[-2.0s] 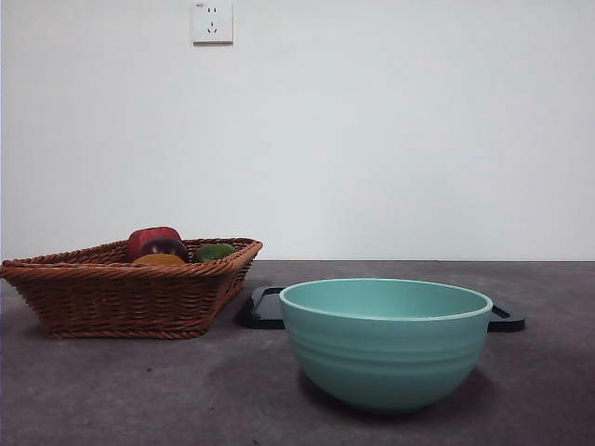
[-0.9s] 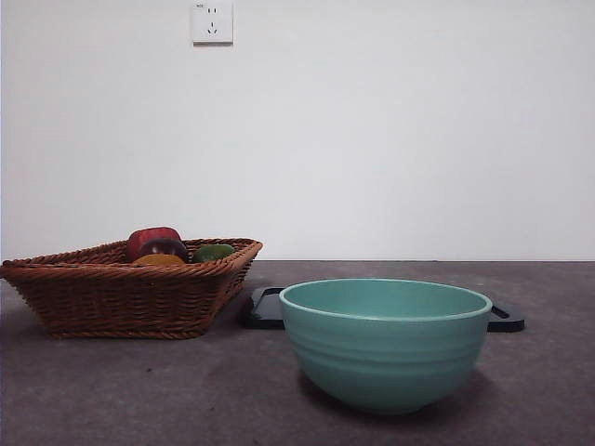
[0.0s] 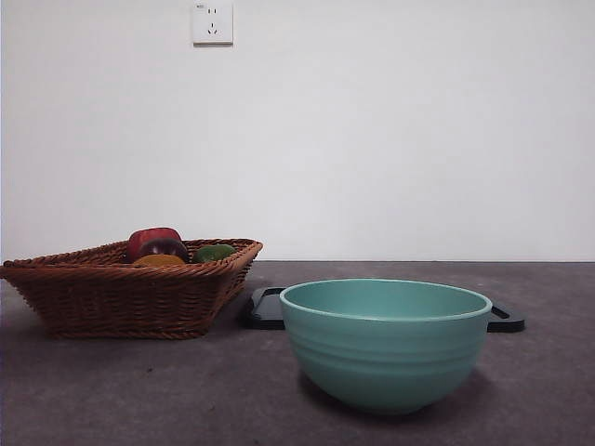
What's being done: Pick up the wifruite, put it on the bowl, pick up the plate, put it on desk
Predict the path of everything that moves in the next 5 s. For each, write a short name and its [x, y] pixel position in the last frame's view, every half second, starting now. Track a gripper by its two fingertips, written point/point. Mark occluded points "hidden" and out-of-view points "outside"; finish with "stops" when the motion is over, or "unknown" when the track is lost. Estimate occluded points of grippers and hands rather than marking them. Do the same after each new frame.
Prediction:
brown kiwifruit: [159, 277] [159, 277] [159, 277] [159, 277] [159, 277] [159, 277] [159, 277] [159, 277] [159, 277] [155, 277] [149, 208]
left gripper: outside outside outside outside [40, 92]/[123, 0] [58, 138]/[153, 69] [69, 182]/[166, 157] [113, 240]/[202, 228] [118, 284]/[196, 279] [125, 285]/[180, 285] [124, 214]/[187, 222]

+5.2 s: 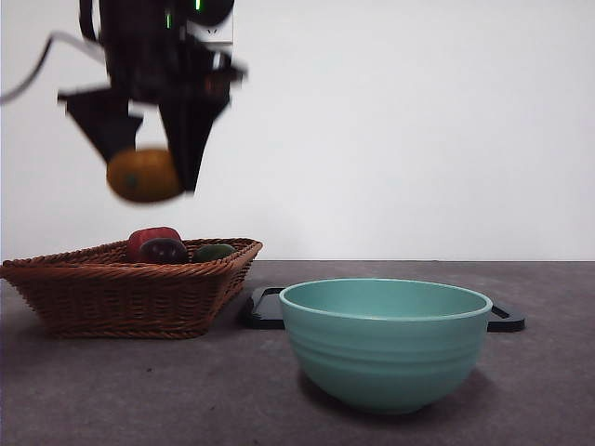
brown kiwifruit: [146, 175] [244, 103] [366, 233] [380, 325] [379, 324] [389, 344] stops
left gripper: [124, 180]/[191, 192] [212, 107]/[301, 123] [332, 241]/[428, 258] [345, 334]/[429, 348] [344, 333]/[427, 348] [337, 339]/[441, 351] [350, 258]/[478, 268] outside outside outside outside

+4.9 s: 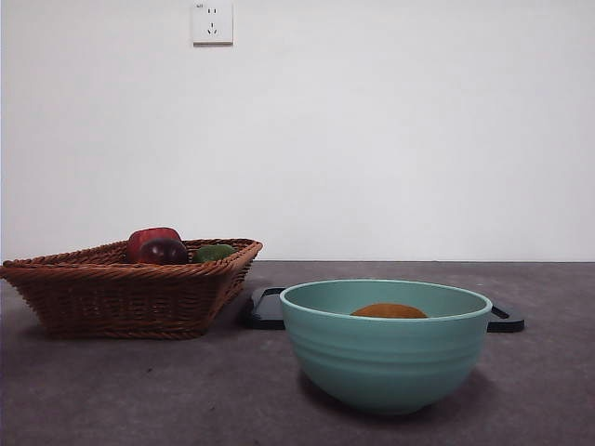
brown kiwifruit: [389, 343] [389, 343] [389, 343] [388, 338] [380, 301] [356, 246] [354, 284] hidden hidden hidden hidden
teal bowl: [386, 342] [386, 342] [386, 342] [386, 338] [380, 300] [356, 238] [354, 275] stops
right gripper: outside [474, 45]/[569, 145] [451, 275]/[572, 303] [447, 331]/[500, 338] [446, 295]/[455, 295] [409, 229]/[417, 231] [397, 271]/[412, 274] [376, 247]/[450, 254] outside [530, 0]/[589, 14] outside

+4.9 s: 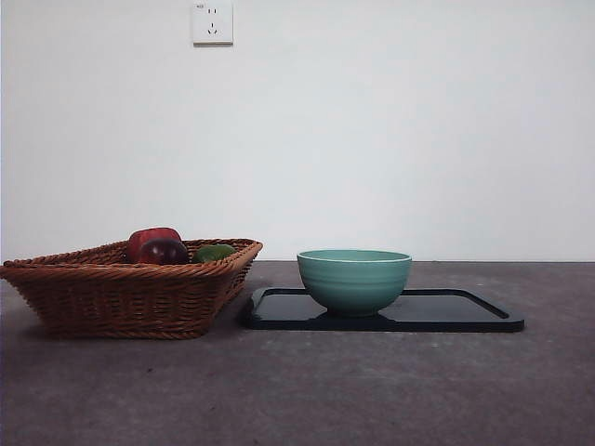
brown kiwifruit: hidden hidden hidden hidden hidden hidden hidden hidden [344, 205] [328, 107] [197, 125]
left gripper: outside outside [165, 13]/[261, 4] [275, 140]/[368, 112] [317, 208]/[397, 202] [319, 268]/[390, 269] [323, 283]/[379, 284] [327, 285]/[370, 287] [326, 214]/[373, 215] [308, 108]/[359, 107] [175, 122]/[232, 127]

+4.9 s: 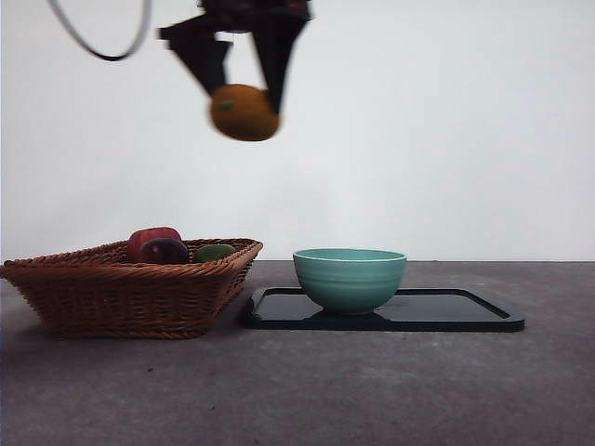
brown kiwifruit: [244, 112] [83, 156] [136, 229] [144, 281] [150, 281] stops
left gripper: [222, 109]/[277, 114] [63, 155]/[125, 161] [114, 233]/[170, 232] [120, 277]/[175, 276] [100, 212]/[177, 207] [70, 71]/[165, 58] outside outside outside outside outside
right gripper: outside outside outside outside outside outside outside outside outside [388, 72]/[481, 109] [362, 209]/[442, 228]

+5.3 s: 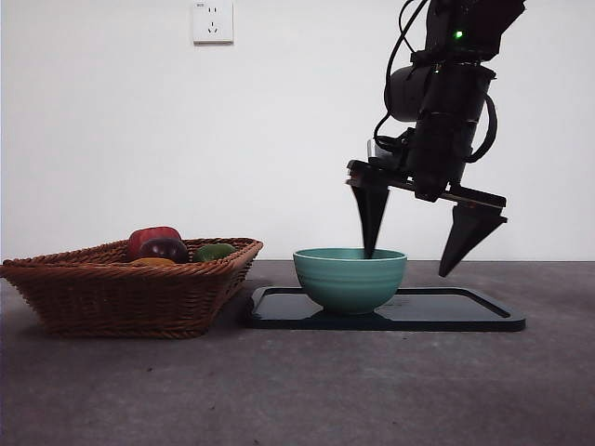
teal bowl: [350, 279] [357, 273] [374, 251] [391, 275] [386, 333] stops
right gripper: [367, 265]/[442, 275] [405, 272]/[420, 276] [424, 245]/[430, 246] [448, 266]/[458, 267] [430, 306]/[469, 313] [399, 258]/[492, 276] outside outside outside outside outside

